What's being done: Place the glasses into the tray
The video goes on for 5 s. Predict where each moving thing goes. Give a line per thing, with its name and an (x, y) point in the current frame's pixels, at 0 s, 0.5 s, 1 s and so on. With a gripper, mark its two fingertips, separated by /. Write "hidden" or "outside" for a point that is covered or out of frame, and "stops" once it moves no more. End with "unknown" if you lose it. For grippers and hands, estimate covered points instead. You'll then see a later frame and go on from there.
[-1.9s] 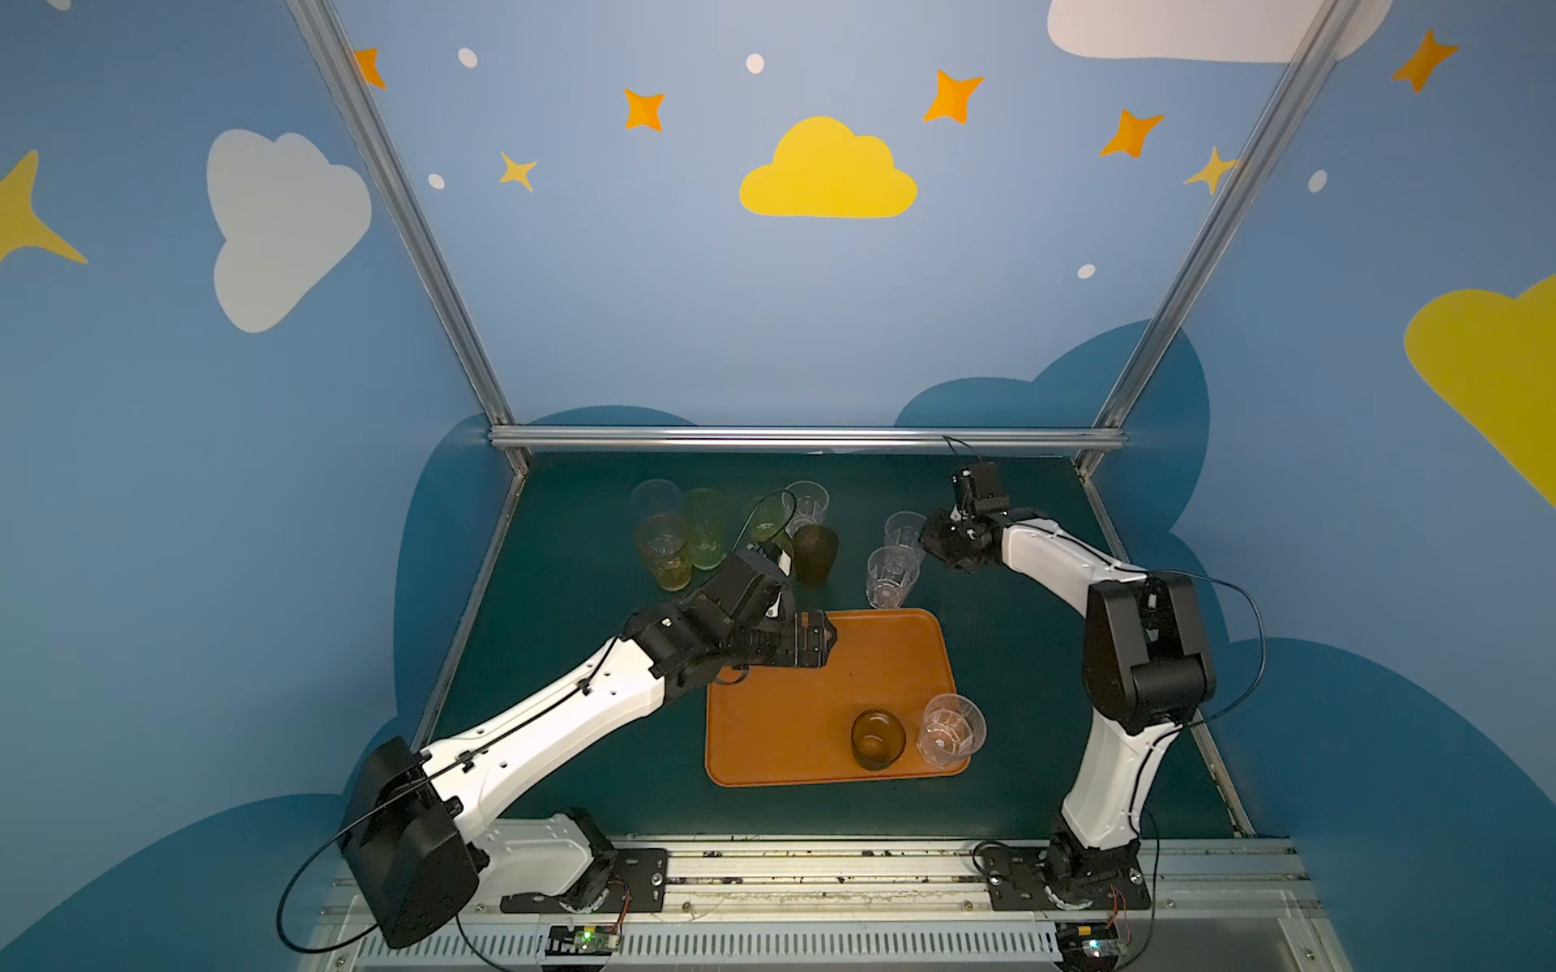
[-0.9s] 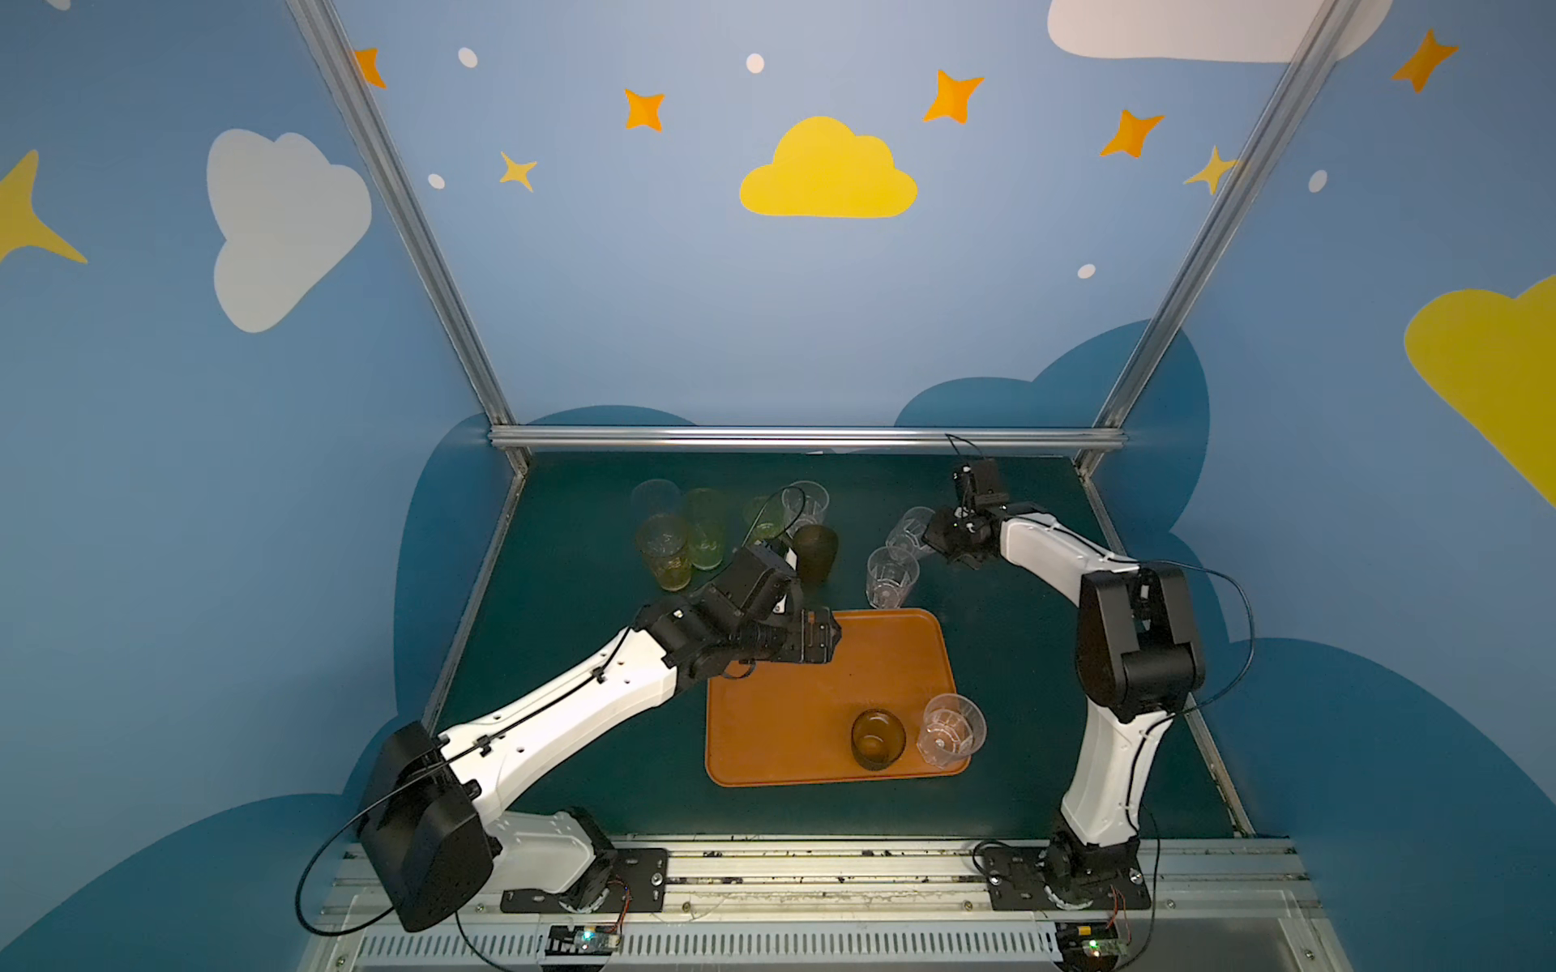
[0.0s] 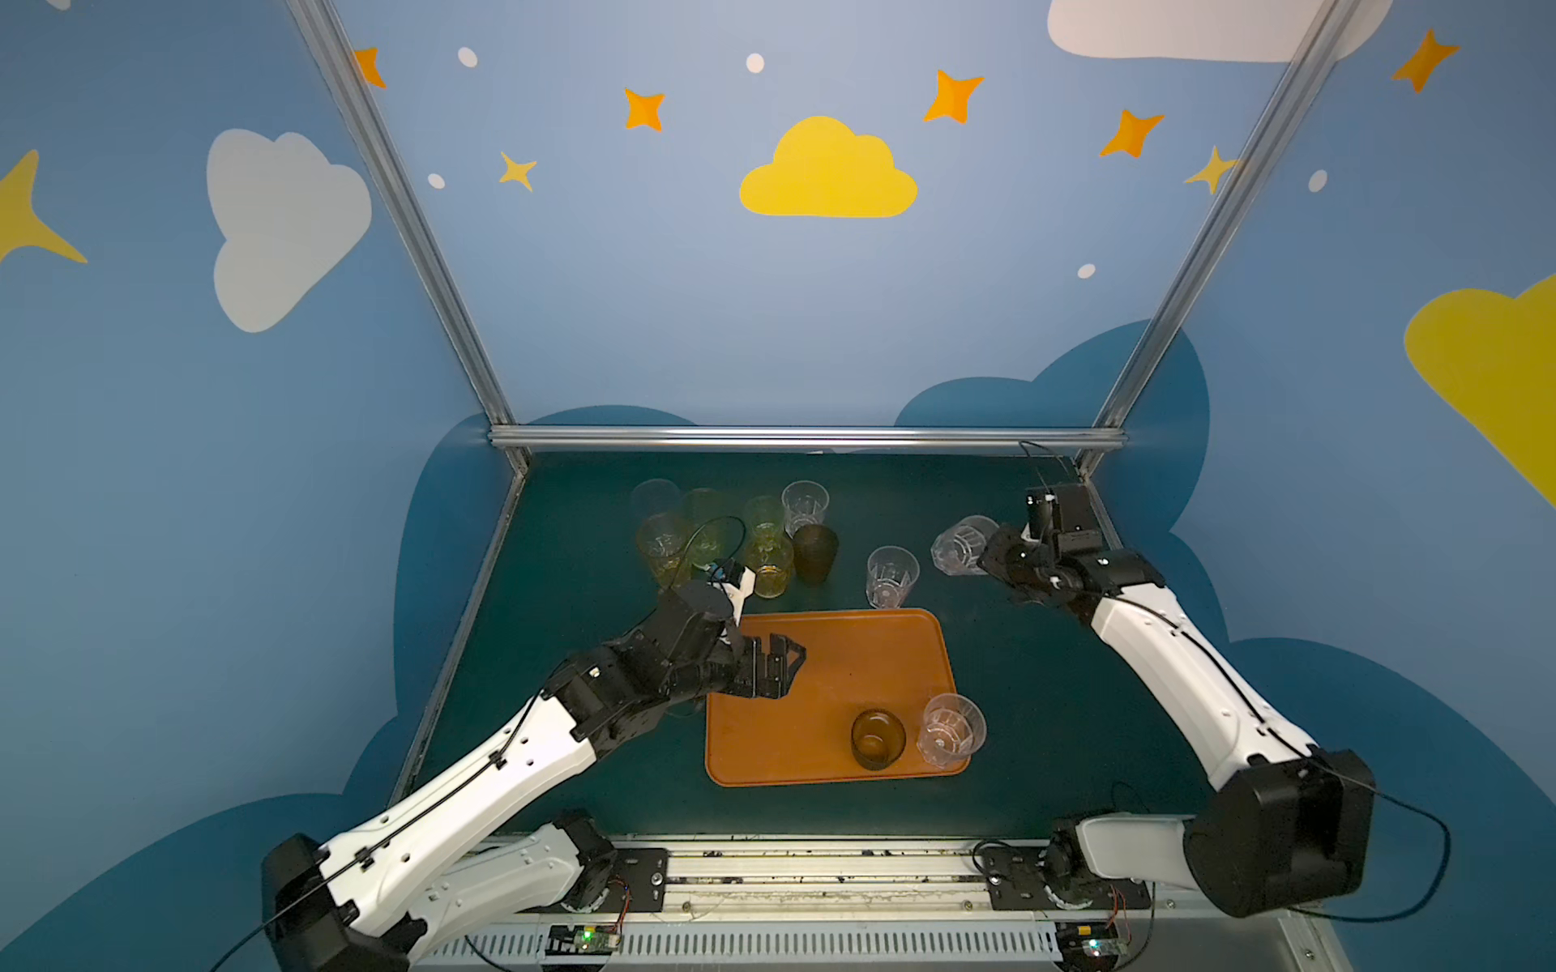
clear faceted glass: (965, 547) (941, 595) (927, 632) (928, 656) (926, 663) stops
robot's left gripper: (747, 643)/(805, 659) (733, 664)/(788, 684) (720, 665)/(777, 682) (690, 663)/(749, 683) (690, 668)/(749, 686) (687, 666)/(746, 682) (686, 666)/(745, 681) (685, 666)/(745, 679) (688, 666)/(747, 679) (714, 637)/(773, 646) (734, 623)/(794, 627)
robot's right gripper: (994, 554)/(994, 555) (976, 601)/(977, 601) (950, 636)/(951, 636) (957, 655)/(958, 655) (950, 661)/(951, 662) (950, 665)/(951, 665) (951, 668)/(951, 668) (948, 669)/(956, 670) (938, 654)/(978, 663) (931, 652)/(983, 667) (950, 646)/(995, 667)

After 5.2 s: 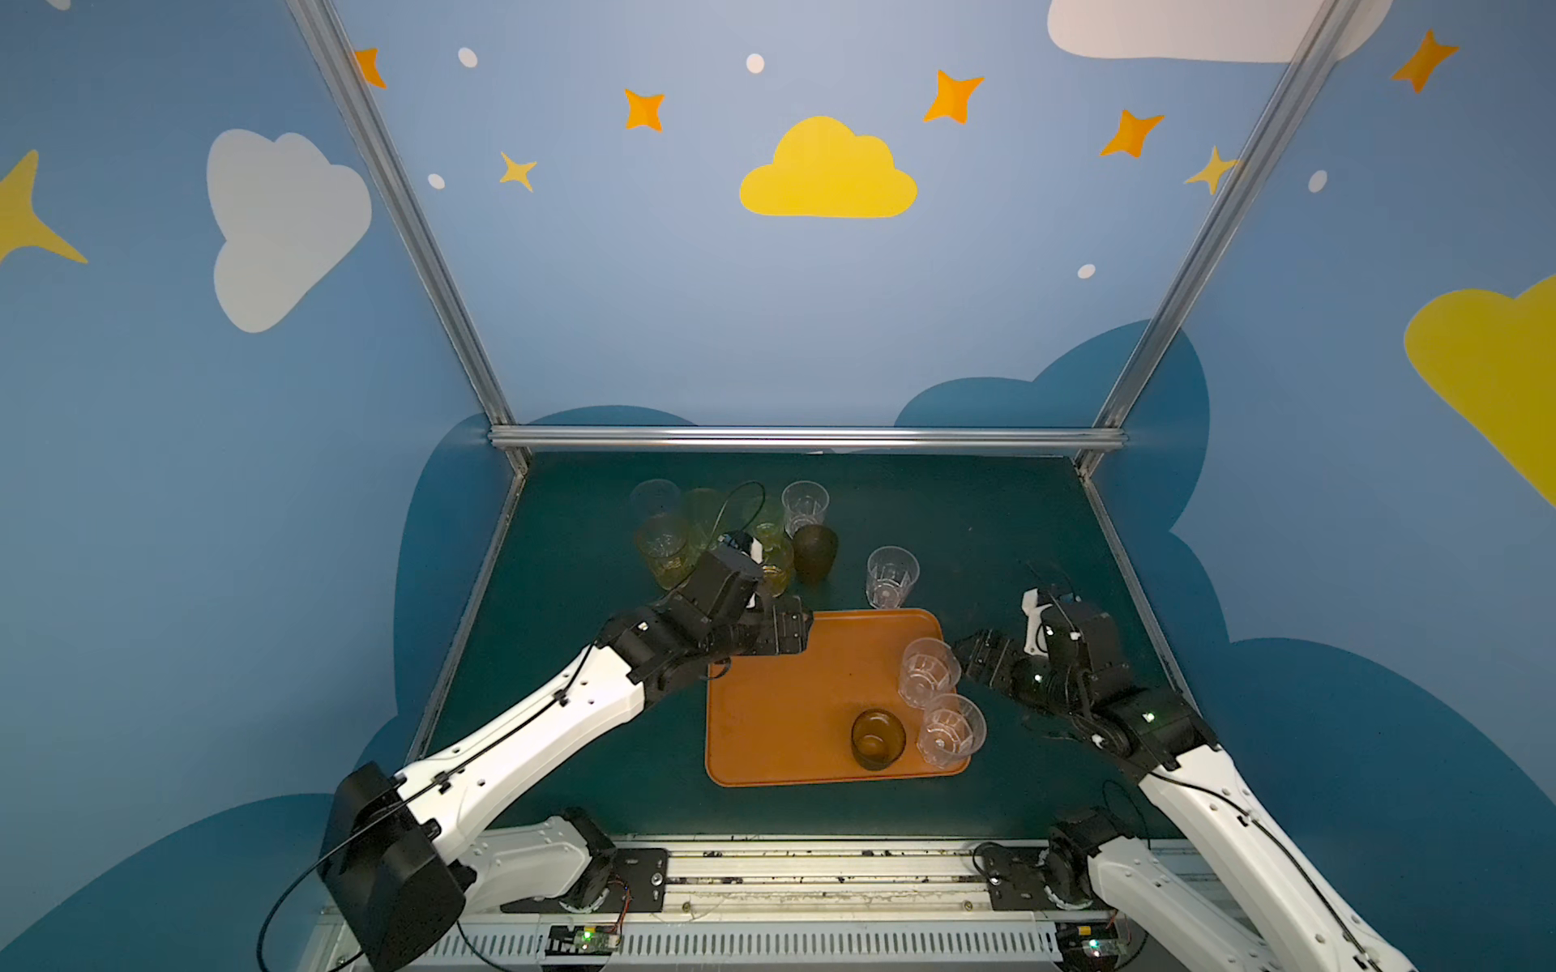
robot's left gripper: (753, 615)/(813, 620) (802, 596)/(861, 605) (829, 587)/(877, 597) (849, 579)/(877, 585) (853, 569)/(876, 572) (858, 566)/(876, 568) (867, 567)/(872, 568) (868, 564)/(872, 565) (868, 566)/(870, 566) (866, 568)/(867, 568) (845, 573)/(845, 573)

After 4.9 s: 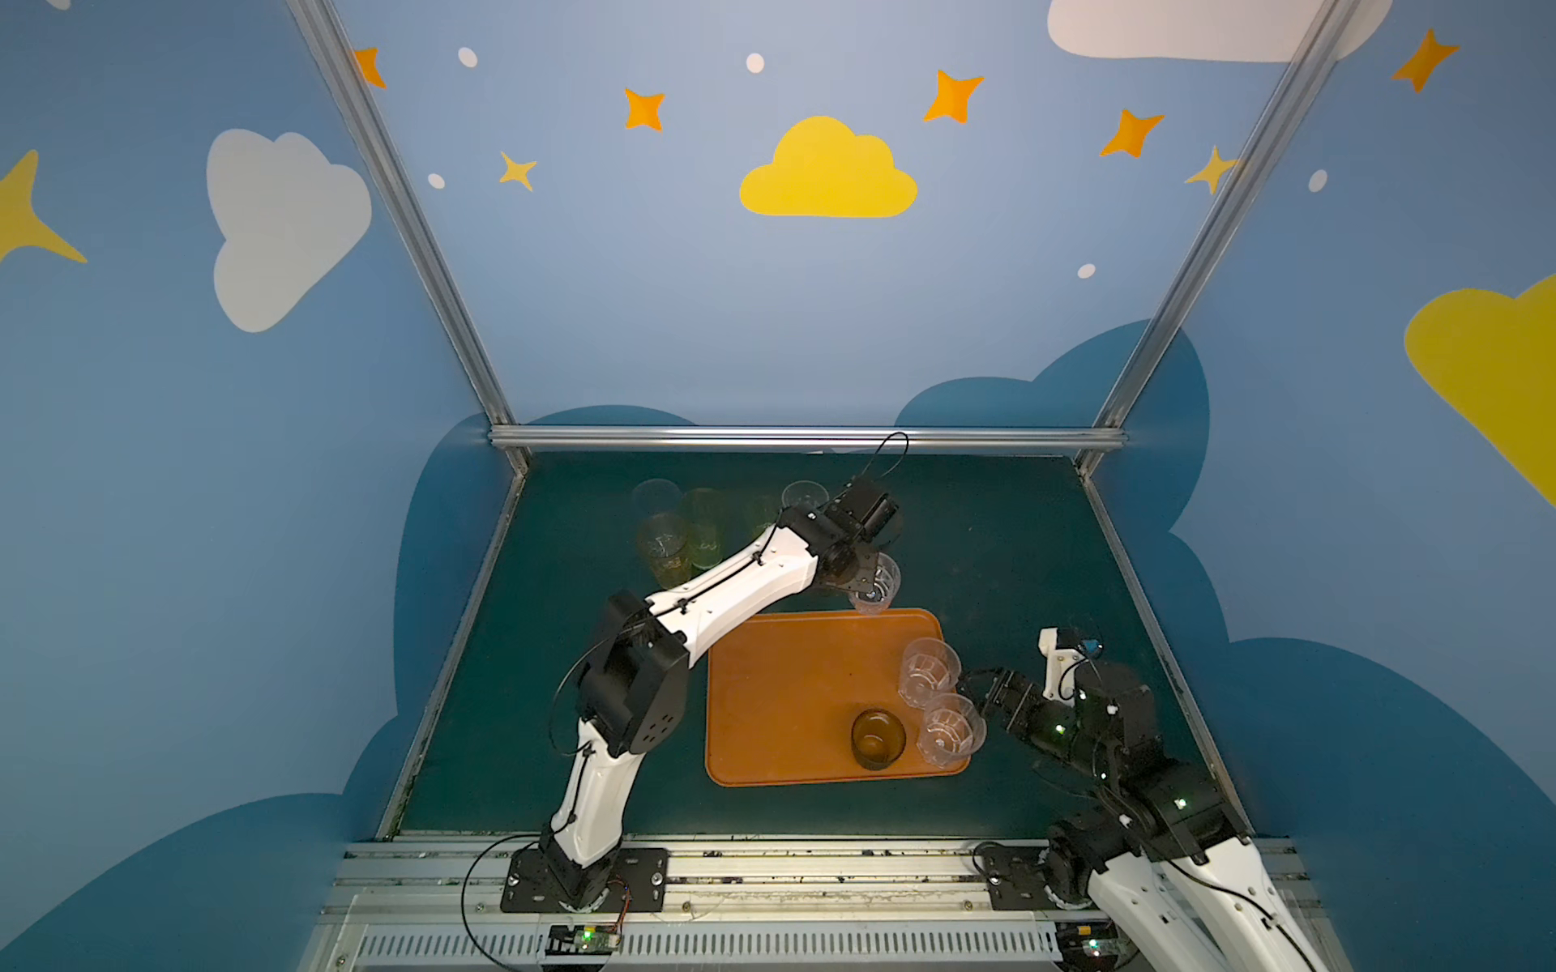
clear faceted glass: (873, 581) (844, 604) (815, 624) (790, 641) (795, 652) (815, 671) (837, 681) (851, 679) (865, 676) stops
robot's left gripper: (849, 571)/(849, 571) (817, 591)/(817, 591) (783, 620)/(783, 620) (761, 639)/(761, 639) (769, 649)/(770, 649) (793, 672)/(793, 672) (813, 683)/(814, 684) (827, 679)/(827, 680) (840, 676)/(840, 676) (843, 673)/(851, 676) (838, 667)/(858, 676)

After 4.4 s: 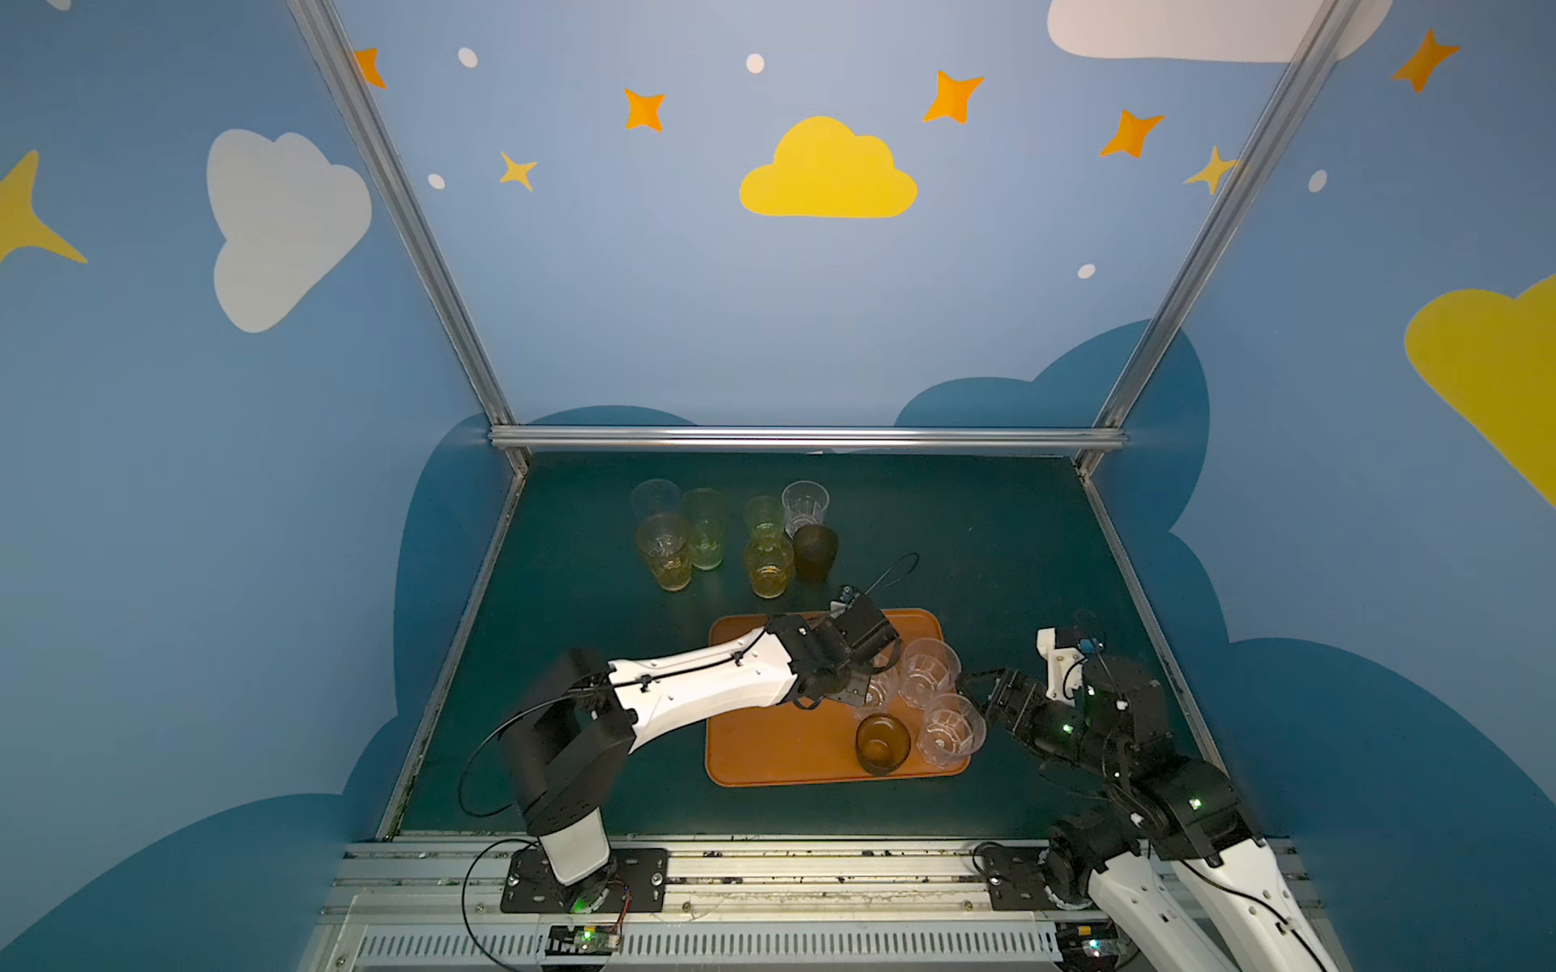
robot's left gripper: (843, 674)/(849, 676) (841, 669)/(856, 675) (831, 658)/(861, 671) (816, 638)/(872, 662) (782, 630)/(846, 654) (714, 655)/(780, 674) (671, 666)/(739, 679) (650, 682)/(718, 688) stops
robot's right gripper: (958, 678)/(991, 701) (959, 679)/(992, 702) (962, 682)/(995, 705) (963, 682)/(995, 706) (962, 679)/(993, 703) (955, 655)/(986, 678) (933, 613)/(968, 634) (881, 564)/(918, 581) (853, 542)/(889, 556) (848, 535)/(868, 542) (833, 543)/(847, 548)

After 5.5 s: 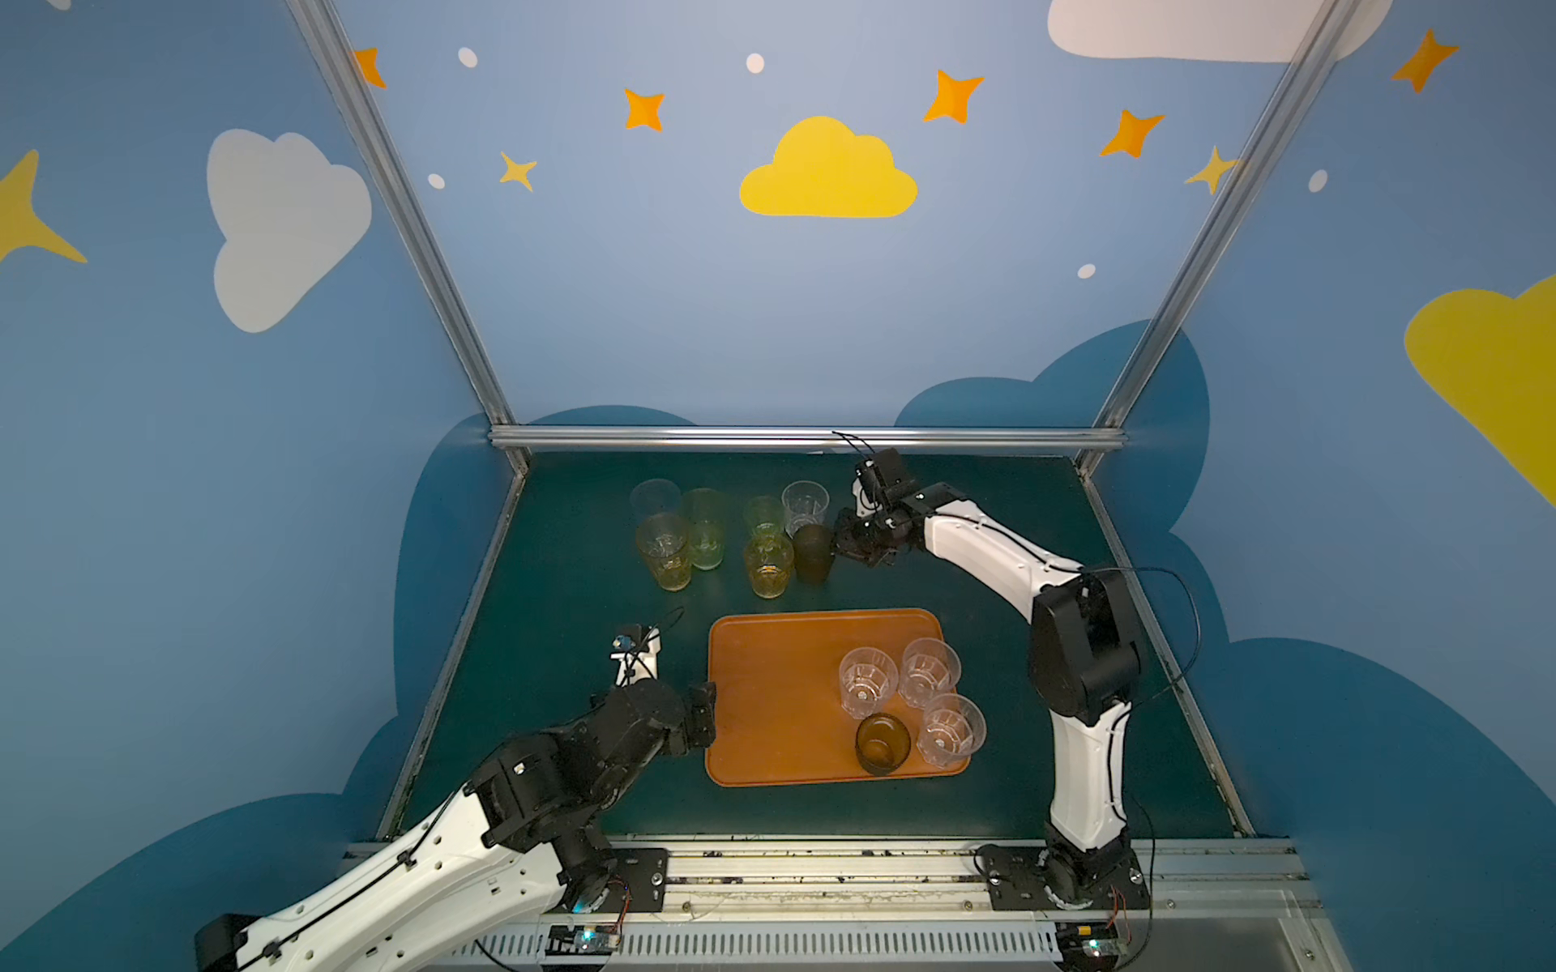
dark amber glass: (814, 554) (814, 554) (814, 554) (814, 554) (814, 554) (821, 553) (831, 550) (850, 546) (866, 567) (878, 595) (847, 648)
robot's right gripper: (829, 546)/(840, 549) (831, 547)/(840, 550) (831, 546)/(837, 548) (832, 548)/(837, 549) (834, 548)/(836, 548) (838, 554)/(838, 554) (855, 551)/(855, 551) (874, 548)/(874, 548) (902, 555)/(902, 555) (909, 596)/(909, 596) (881, 639)/(881, 639)

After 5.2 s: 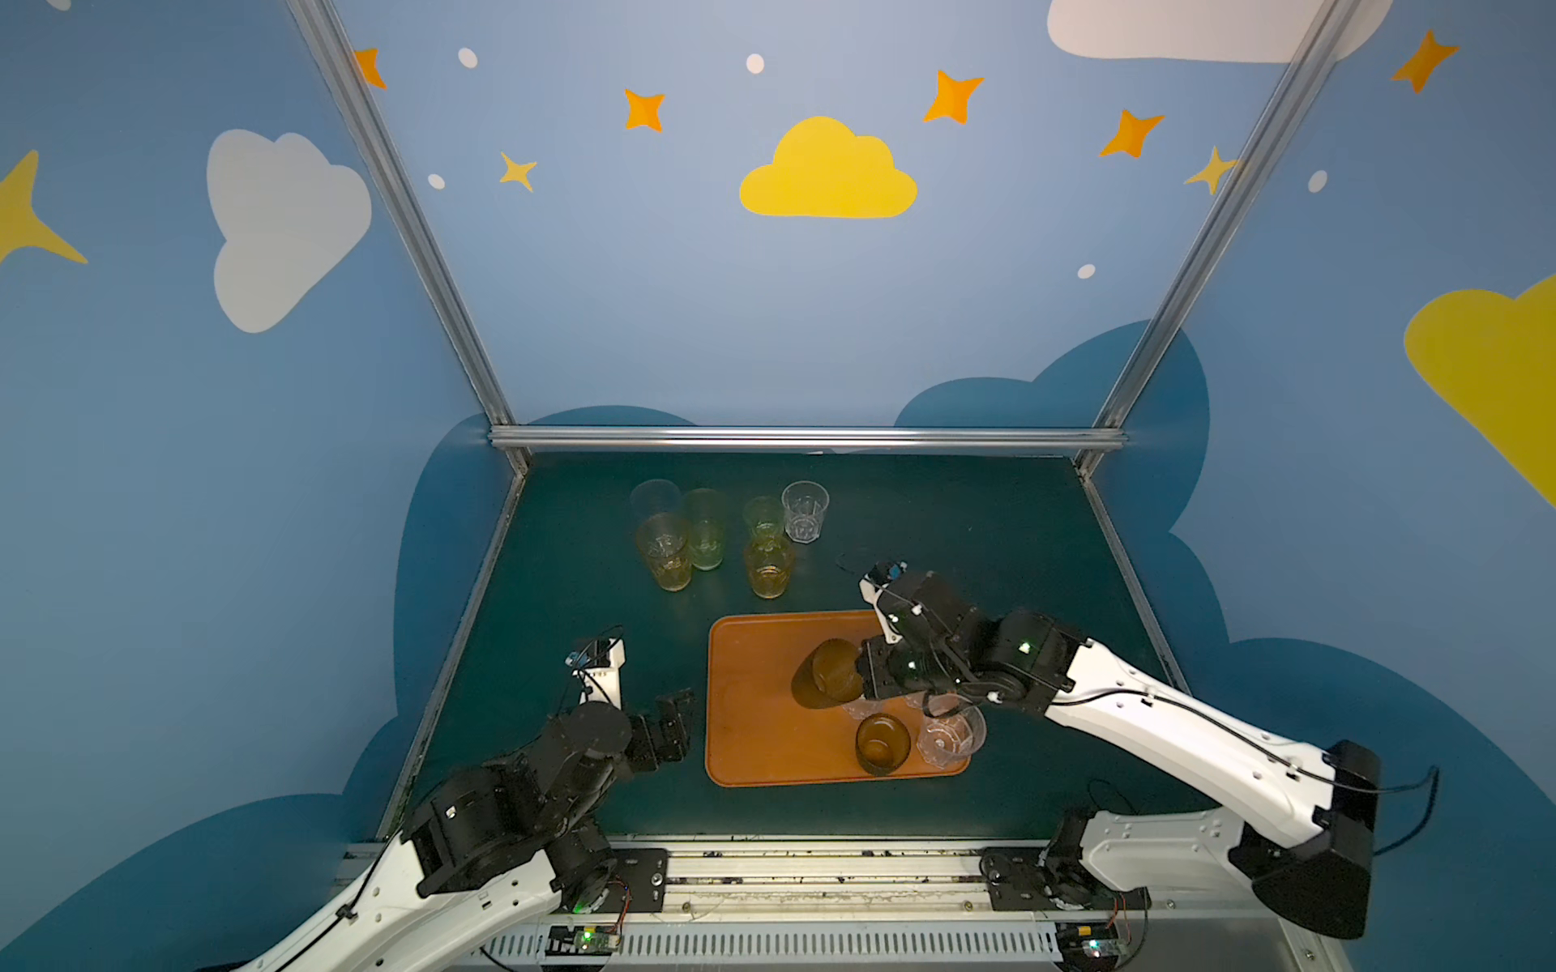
dark amber glass: (832, 673) (817, 696) (812, 707) (807, 724) (812, 731) stops
robot's left gripper: (632, 698)/(696, 701) (631, 698)/(696, 700) (630, 699)/(695, 700) (628, 698)/(692, 700) (627, 698)/(691, 699) (627, 698)/(691, 699) (628, 699)/(692, 700) (628, 699)/(692, 700) (628, 699)/(692, 700) (634, 698)/(700, 702) (672, 664)/(740, 666)
robot's right gripper: (858, 665)/(858, 665) (842, 686)/(842, 686) (836, 698)/(836, 698) (832, 715)/(832, 715) (837, 723)/(837, 723) (846, 727)/(846, 727) (846, 726)/(846, 726) (845, 726)/(848, 726) (842, 720)/(858, 717) (829, 687)/(884, 684) (888, 660)/(940, 663)

